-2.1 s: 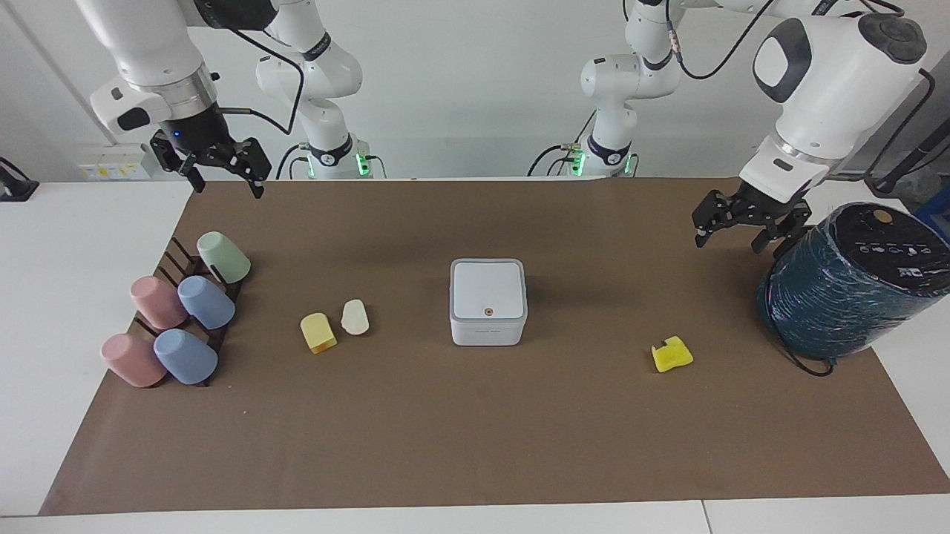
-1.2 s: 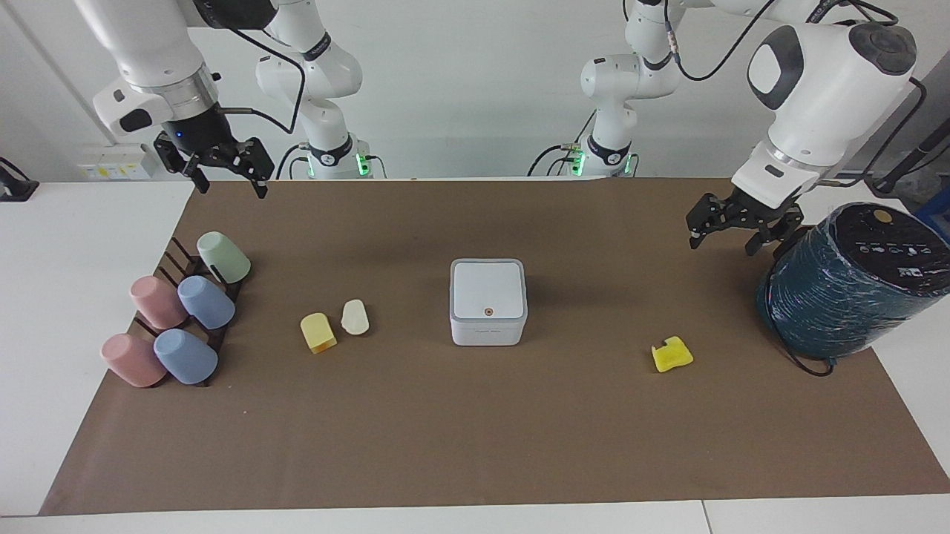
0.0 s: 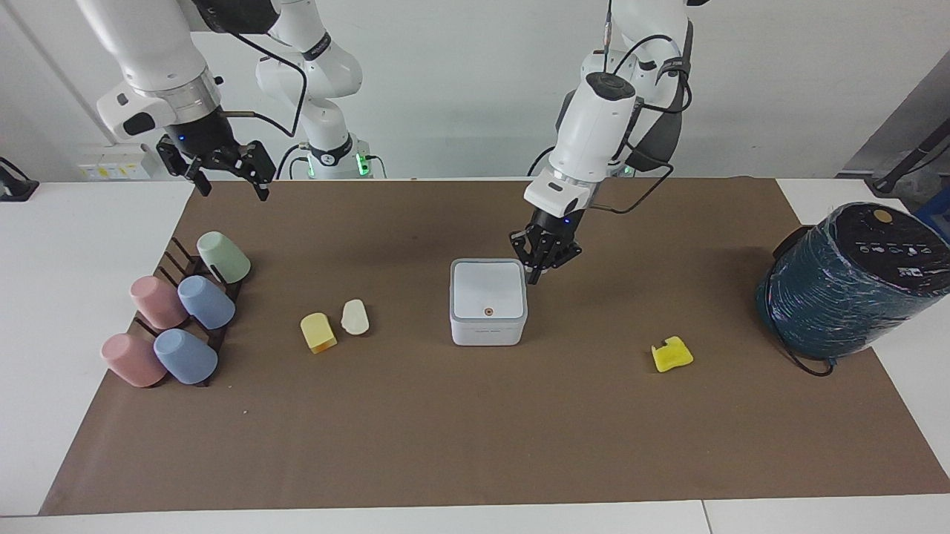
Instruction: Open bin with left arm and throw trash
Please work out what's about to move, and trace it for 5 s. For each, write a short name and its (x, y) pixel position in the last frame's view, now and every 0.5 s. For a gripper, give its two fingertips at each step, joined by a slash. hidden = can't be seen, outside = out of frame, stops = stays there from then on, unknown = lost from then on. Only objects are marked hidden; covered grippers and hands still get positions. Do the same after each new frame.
pale yellow-orange sponge piece: (318, 332) (318, 332) (318, 332) (318, 332) (318, 332) (318, 332) (318, 332) (318, 332) (318, 334) (327, 309) (474, 281)
robot's left gripper: (526, 283)/(529, 283) (503, 301)/(505, 301) (491, 309)/(493, 309) (489, 311)/(491, 311) (506, 311)/(510, 312) (578, 320)/(585, 320) (634, 332)/(671, 326) (659, 350)/(701, 343) (662, 365)/(702, 359) (653, 361)/(689, 355) (668, 364)/(674, 364)
robot's right gripper: (209, 192)/(262, 196) (211, 192)/(264, 196) (212, 193)/(265, 197) (221, 200)/(275, 203) (226, 211)/(281, 213) (278, 275)/(329, 271) (292, 332)/(336, 319) (303, 342)/(322, 336) (307, 320)/(310, 320) (405, 286)/(407, 285) (482, 288)/(484, 288)

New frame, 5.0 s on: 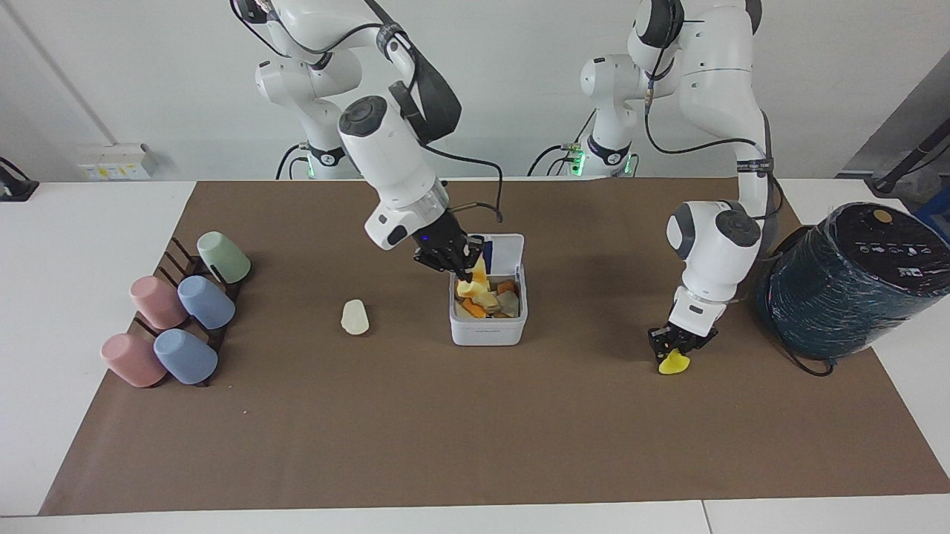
pale yellow-orange sponge piece: (473, 280) (474, 301) stops
cream sponge piece: (355, 317) (355, 317) (355, 317) (355, 317) (355, 317) (355, 318) (366, 316) (420, 299) (469, 300) (478, 301) (478, 300)
bright yellow sponge piece: (674, 360) (664, 370) (612, 359) (544, 335) (501, 304) (489, 296) (497, 306) stops
robot's left gripper: (668, 364)/(674, 363) (670, 369)/(673, 368) (609, 357)/(612, 357) (535, 332)/(538, 332) (482, 294)/(491, 294) (471, 283)/(515, 283) (547, 265)/(595, 263) (695, 247)/(749, 245) (726, 237)/(780, 233) (721, 240)/(773, 236) (715, 237)/(767, 234)
robot's right gripper: (482, 287)/(484, 287) (469, 293)/(491, 292) (432, 293)/(476, 290) (325, 321)/(368, 309) (330, 320)/(369, 304) (341, 324)/(363, 314) (351, 313)/(357, 311) (428, 292)/(432, 291) (479, 295)/(489, 294) (460, 292)/(498, 289) (394, 304)/(441, 299)

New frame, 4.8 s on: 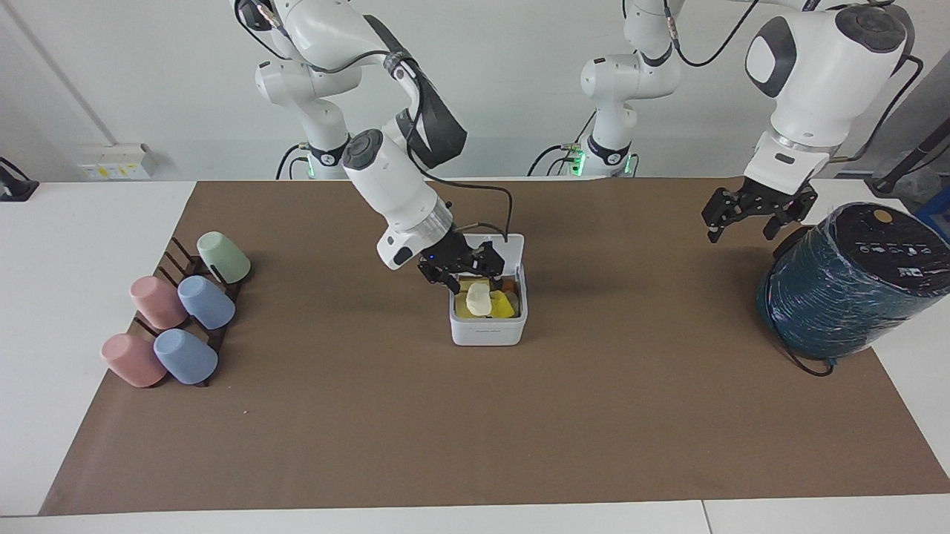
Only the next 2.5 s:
robot's right gripper: (451, 293)/(492, 288) (322, 287)/(372, 290) (249, 218)/(302, 226) (202, 185)/(258, 191) (195, 187)/(250, 195) (195, 187)/(250, 195)

